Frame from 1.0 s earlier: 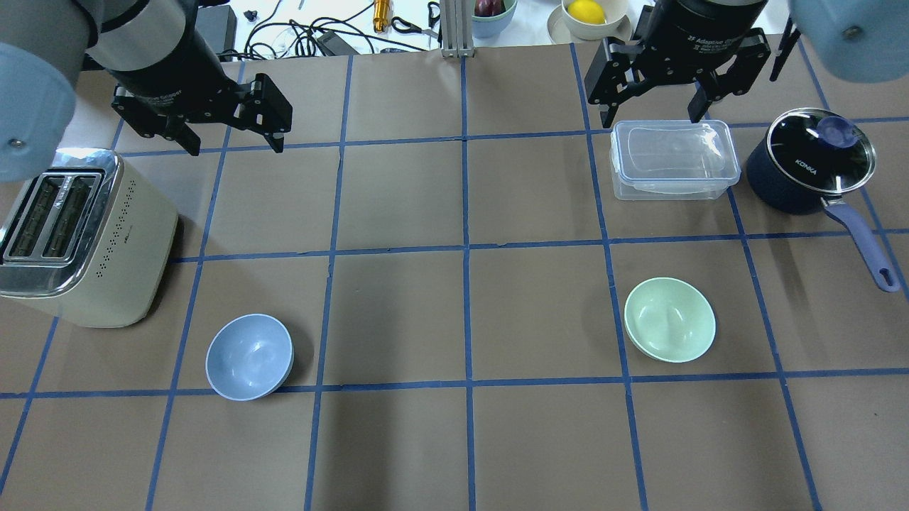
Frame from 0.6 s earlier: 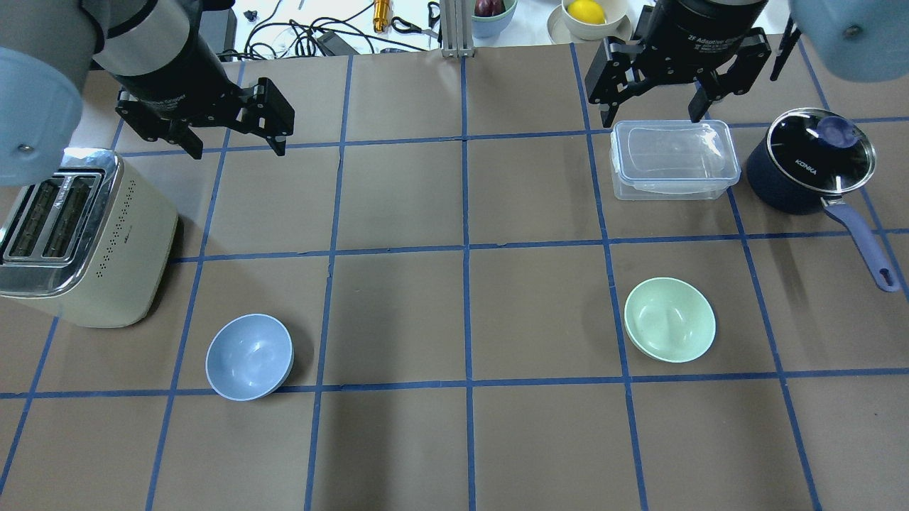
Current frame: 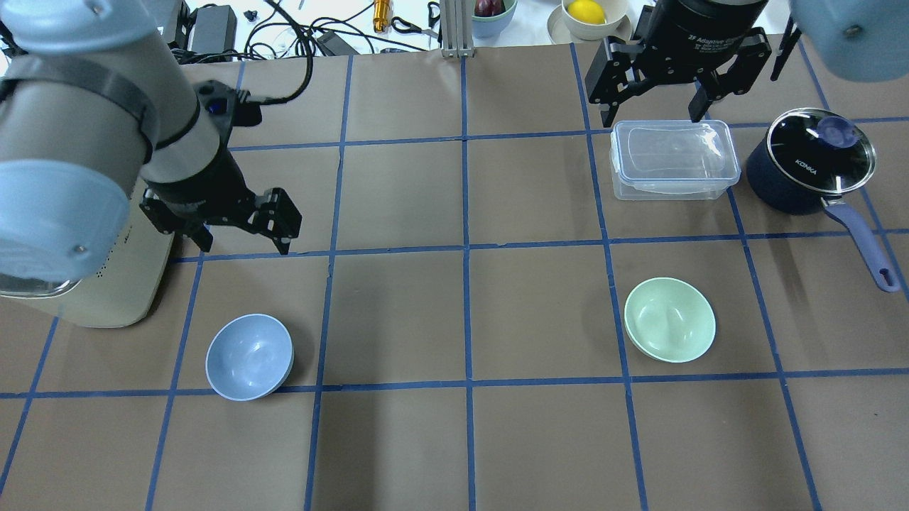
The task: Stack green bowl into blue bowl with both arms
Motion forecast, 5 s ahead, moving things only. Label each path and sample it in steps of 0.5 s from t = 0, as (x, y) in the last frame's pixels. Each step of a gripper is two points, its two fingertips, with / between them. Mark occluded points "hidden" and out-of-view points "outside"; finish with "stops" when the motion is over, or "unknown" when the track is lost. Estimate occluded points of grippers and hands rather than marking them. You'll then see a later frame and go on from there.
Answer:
blue bowl: (250, 356) (250, 356) (250, 356) (250, 349) (268, 322) (352, 276) (400, 252) (449, 228) (459, 224) stops
green bowl: (669, 319) (669, 319) (669, 319) (669, 319) (669, 319) (669, 319) (671, 317) (673, 315) (675, 280) (593, 246) (511, 213)
robot's left gripper: (214, 242)/(285, 244) (253, 333)/(312, 335) (264, 364)/(318, 364) (286, 365)/(306, 365) (300, 321)/(303, 322) (400, 255)/(403, 254) (458, 212)/(460, 212) (484, 221)/(488, 221) (441, 173)/(482, 167) (308, 126)/(371, 122) (220, 130)/(291, 129)
robot's right gripper: (607, 121)/(688, 117) (608, 123)/(688, 119) (640, 135)/(718, 132) (687, 198)/(756, 197) (690, 241)/(752, 241) (678, 289)/(735, 289) (690, 316)/(734, 317) (708, 317)/(712, 317) (715, 282)/(718, 282) (662, 208)/(665, 208) (537, 179)/(539, 180)

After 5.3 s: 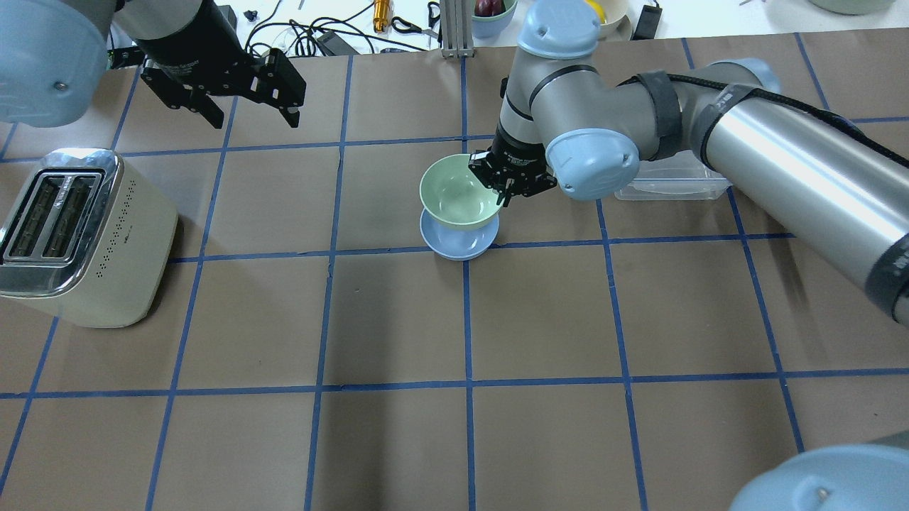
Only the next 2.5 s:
green bowl: (460, 192) (456, 213) (458, 221) stops
robot's left gripper: (224, 123)/(294, 122) (220, 143)/(290, 143) stops
robot's right gripper: (503, 201)/(506, 202) (495, 223)/(498, 224) (486, 215)/(509, 220) (493, 157)/(551, 170) (530, 136)/(602, 146) (618, 132)/(695, 134)

